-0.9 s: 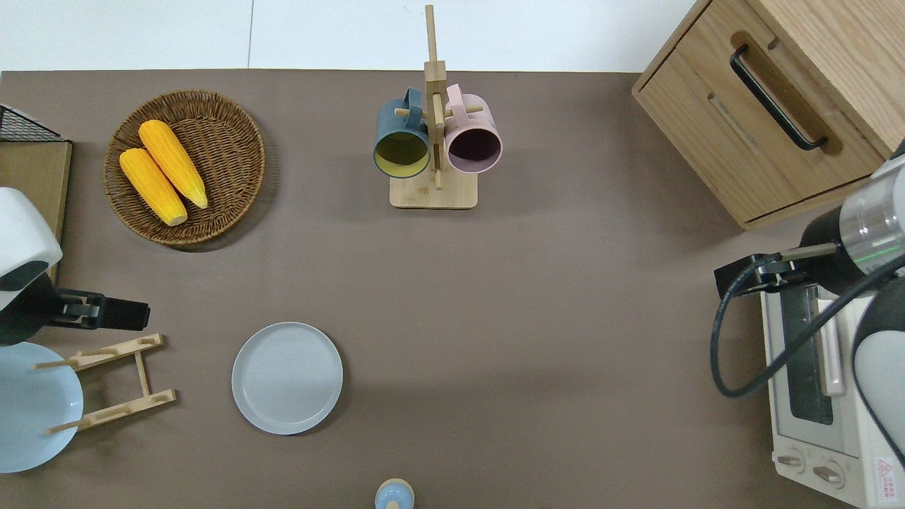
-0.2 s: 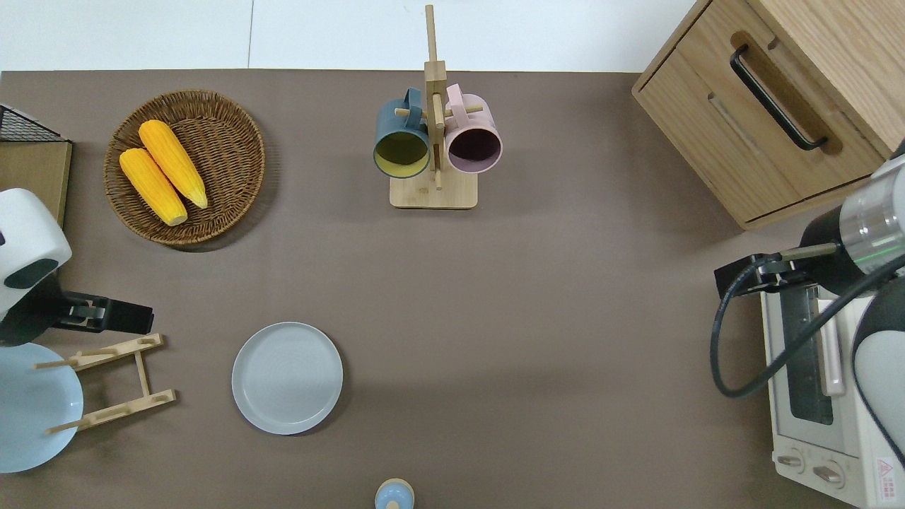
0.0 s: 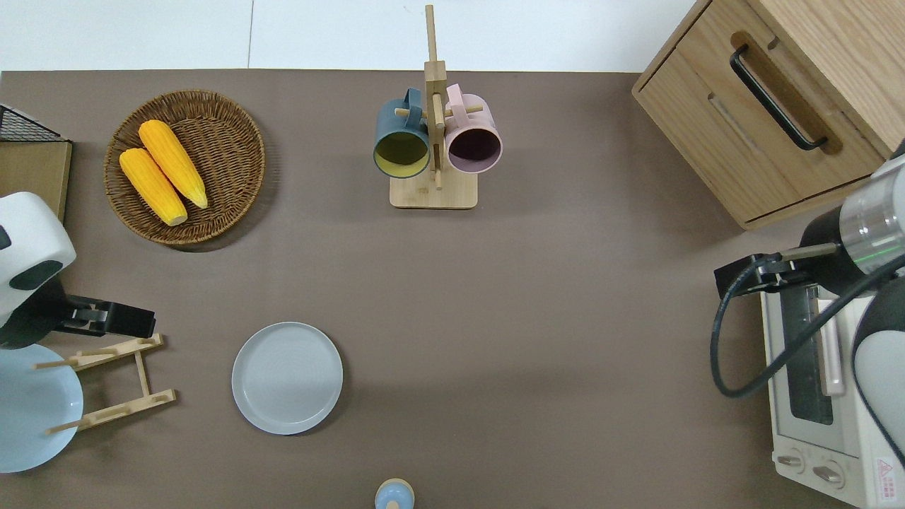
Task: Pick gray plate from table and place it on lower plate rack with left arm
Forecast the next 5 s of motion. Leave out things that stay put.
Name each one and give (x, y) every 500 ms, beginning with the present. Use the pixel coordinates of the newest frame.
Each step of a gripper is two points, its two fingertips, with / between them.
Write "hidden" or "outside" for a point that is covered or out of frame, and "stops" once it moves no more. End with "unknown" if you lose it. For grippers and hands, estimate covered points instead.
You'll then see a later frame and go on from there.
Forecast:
gray plate: (287, 378) (287, 378) (287, 378) (287, 378) (287, 378) (287, 378) (287, 378) (287, 378) (285, 379) (283, 375) (276, 356)
left gripper: (154, 322)/(151, 325) (155, 337)/(154, 339) (175, 359)/(172, 362) (213, 361)/(208, 364) (242, 372)/(238, 375) (251, 380)/(246, 381) (260, 382)/(253, 385) (257, 384)/(252, 385) (253, 384)/(250, 384) (250, 378)/(247, 378) (236, 358)/(233, 358)

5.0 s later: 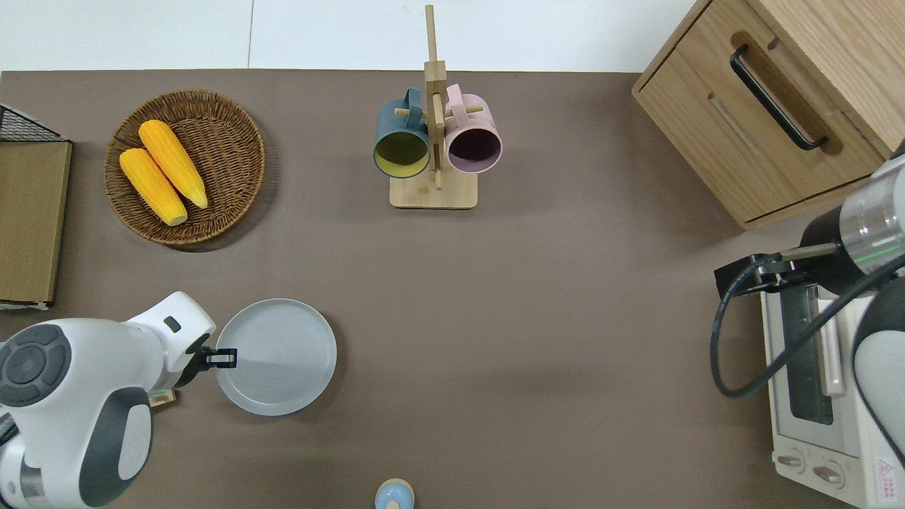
gray plate: (276, 356) (257, 345) (231, 345) (172, 353) (113, 362) hidden hidden (96, 382) stops
left gripper: (236, 358)/(233, 358) (210, 341)/(207, 342) (181, 338)/(178, 339) (142, 344)/(139, 346) (103, 351)/(100, 352) (95, 349)/(93, 351) (88, 348)/(85, 351) (105, 341)/(103, 344) (112, 337)/(108, 342) (118, 332)/(110, 340) (139, 324)/(127, 337)

